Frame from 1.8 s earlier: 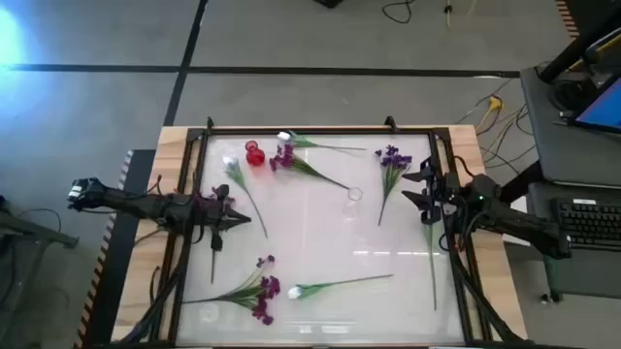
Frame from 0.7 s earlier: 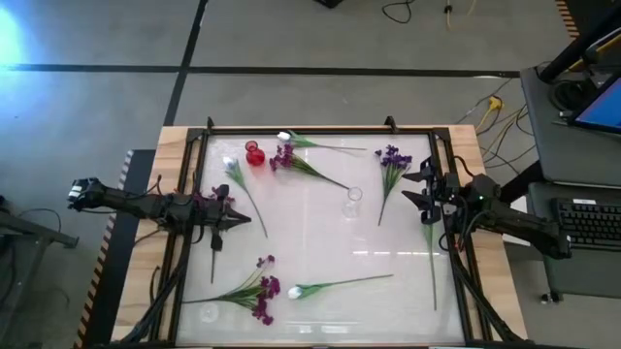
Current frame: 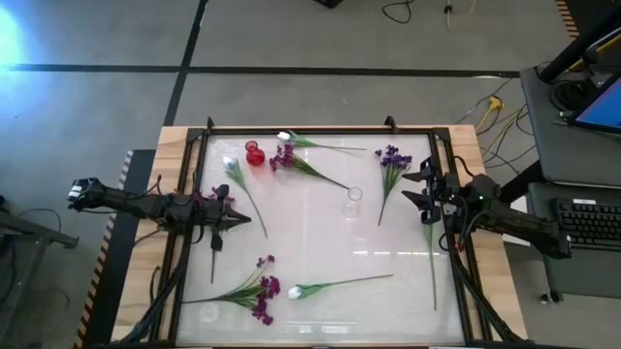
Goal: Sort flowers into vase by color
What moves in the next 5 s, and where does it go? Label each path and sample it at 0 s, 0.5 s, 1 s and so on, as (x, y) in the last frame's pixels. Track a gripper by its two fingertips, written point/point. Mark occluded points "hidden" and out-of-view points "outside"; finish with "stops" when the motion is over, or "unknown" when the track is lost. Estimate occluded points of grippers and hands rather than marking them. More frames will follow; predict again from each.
robot's left gripper: (251, 221)/(251, 221) (251, 221)/(251, 221) (251, 221)/(251, 221) (251, 219)/(251, 219) (237, 195)/(237, 195) (232, 181)/(232, 181) (239, 190)/(239, 190) (246, 201)/(246, 201) (240, 225)/(240, 225) (235, 229)/(240, 230) (214, 232)/(226, 237)
robot's right gripper: (396, 193)/(396, 179) (396, 193)/(396, 179) (396, 193)/(396, 179) (396, 193)/(396, 179) (398, 184)/(396, 174) (378, 179)/(379, 170) (375, 175)/(377, 166) (374, 175)/(376, 166) (374, 174)/(376, 165) (369, 178)/(372, 170) (369, 179)/(372, 170)

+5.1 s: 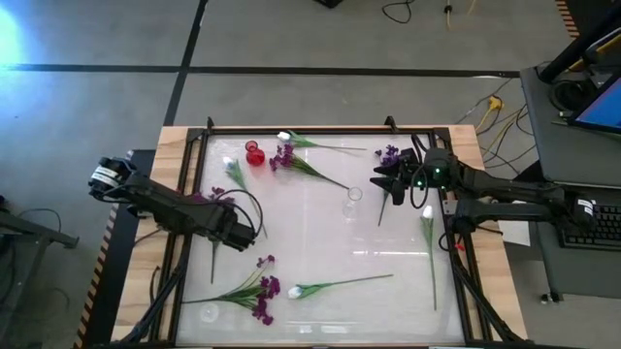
magenta flower bunch: (216, 221) (215, 221) (215, 220) (235, 214) (264, 196) (283, 166) (267, 141) (250, 116) (243, 101) (246, 104) (247, 109)
robot's left gripper: (212, 231)/(223, 236) (213, 232)/(225, 236) (213, 231)/(221, 234) (224, 229)/(224, 229) (254, 212)/(254, 212) (281, 177)/(281, 177) (267, 141)/(267, 141) (248, 121)/(248, 121) (245, 117)/(245, 117) (249, 122)/(249, 122) (248, 127)/(249, 127)

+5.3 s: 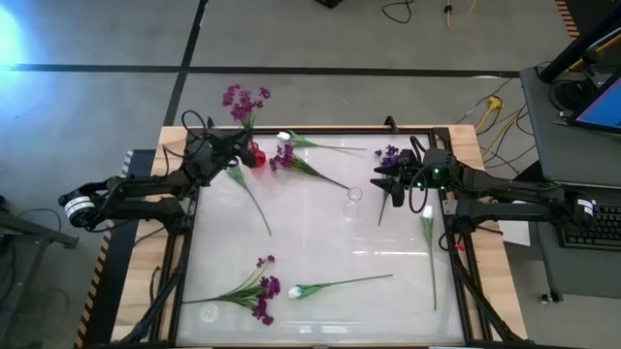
violet flower bunch: (391, 174) (391, 174) (391, 174) (391, 174) (391, 174) (391, 174) (391, 174) (391, 174) (387, 174) (384, 169) (365, 146)
robot's left gripper: (248, 130)/(252, 132) (247, 136)/(255, 141) (245, 150)/(253, 156) (249, 162)/(255, 169) (249, 164)/(255, 170) (249, 165)/(254, 172) (249, 165)/(254, 172) (249, 165)/(254, 172) (249, 164)/(255, 171) (250, 158)/(256, 165) (259, 151)/(263, 160)
robot's right gripper: (370, 180)/(373, 170) (370, 180)/(372, 170) (369, 179)/(373, 172) (377, 188)/(387, 185) (386, 186)/(397, 184) (385, 186)/(397, 184) (382, 188)/(399, 186) (380, 191)/(394, 188) (383, 189)/(388, 188) (386, 181)/(386, 181) (366, 132)/(366, 132)

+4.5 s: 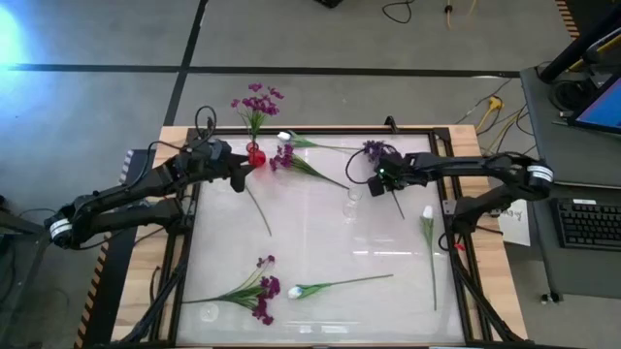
violet flower bunch: (384, 169) (365, 146) (345, 123) (321, 115) (300, 130) (293, 139) (289, 139) (284, 139) (272, 128) (260, 117) (248, 107)
robot's left gripper: (250, 158)/(256, 165) (259, 151)/(263, 160) (261, 148)/(263, 158) (275, 151)/(276, 163) (289, 152)/(290, 165) (304, 160)/(303, 173) (306, 162)/(305, 172) (305, 166)/(305, 166) (279, 139)/(279, 139) (255, 127)/(255, 127) (257, 126)/(257, 126)
robot's right gripper: (386, 181)/(386, 181) (366, 132)/(366, 132) (343, 128)/(343, 128) (317, 132)/(317, 131) (296, 152)/(296, 151) (290, 154)/(290, 154) (290, 156)/(290, 156) (293, 162)/(292, 154) (313, 157)/(315, 146) (325, 162)/(327, 151) (324, 161)/(327, 150)

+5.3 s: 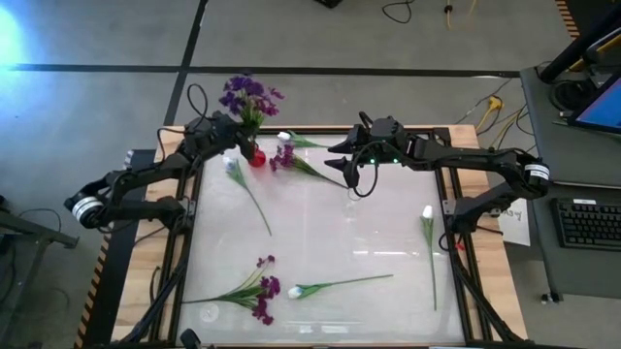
magenta flower bunch: (256, 114) (256, 114) (258, 116) (251, 116) (245, 115) stops
violet flower bunch: (245, 106) (244, 108) (242, 120) (239, 123) (235, 126) (234, 127) (232, 129) stops
robot's left gripper: (256, 123)/(256, 124) (254, 127)/(255, 128) (252, 132)/(257, 135) (246, 139)/(254, 145) (243, 144)/(251, 150) (241, 149)/(249, 154) (243, 160)/(250, 164) (239, 169)/(246, 172) (240, 180)/(246, 182) (249, 196)/(254, 200) (252, 204)/(257, 209)
robot's right gripper: (324, 161)/(327, 150) (324, 161)/(327, 151) (324, 161)/(327, 151) (324, 161)/(327, 151) (323, 162)/(326, 152) (323, 163)/(326, 152) (323, 162)/(326, 152) (326, 163)/(329, 154) (333, 157)/(337, 148) (336, 165)/(337, 154) (345, 214)/(341, 200)

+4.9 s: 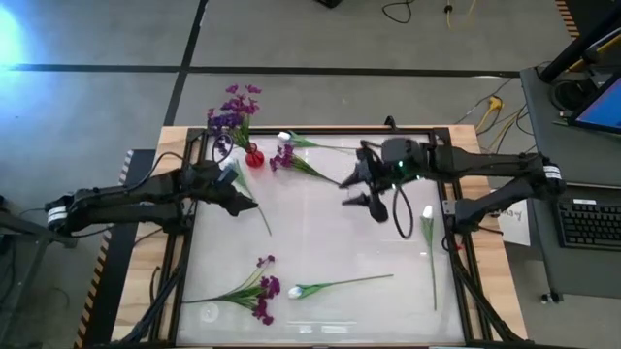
white tulip: (326, 286) (326, 286) (326, 286) (326, 286) (326, 287) (307, 264) (341, 185) (375, 154) (366, 158) (359, 174) (364, 172)
robot's left gripper: (252, 202)/(257, 206) (253, 220)/(256, 226) (248, 239)/(250, 247) (252, 243)/(253, 253) (257, 245)/(257, 255) (259, 245)/(259, 256) (262, 232)/(264, 244) (263, 229)/(265, 240) (263, 227)/(265, 238) (263, 227)/(265, 239) (259, 249)/(259, 259)
robot's right gripper: (341, 204)/(339, 190) (353, 252)/(350, 239) (352, 283)/(351, 272) (332, 288)/(332, 276) (324, 290)/(323, 284) (310, 266)/(310, 266) (330, 178)/(330, 178) (370, 152)/(370, 151) (362, 155)/(362, 155) (356, 161)/(362, 156) (358, 170)/(371, 161)

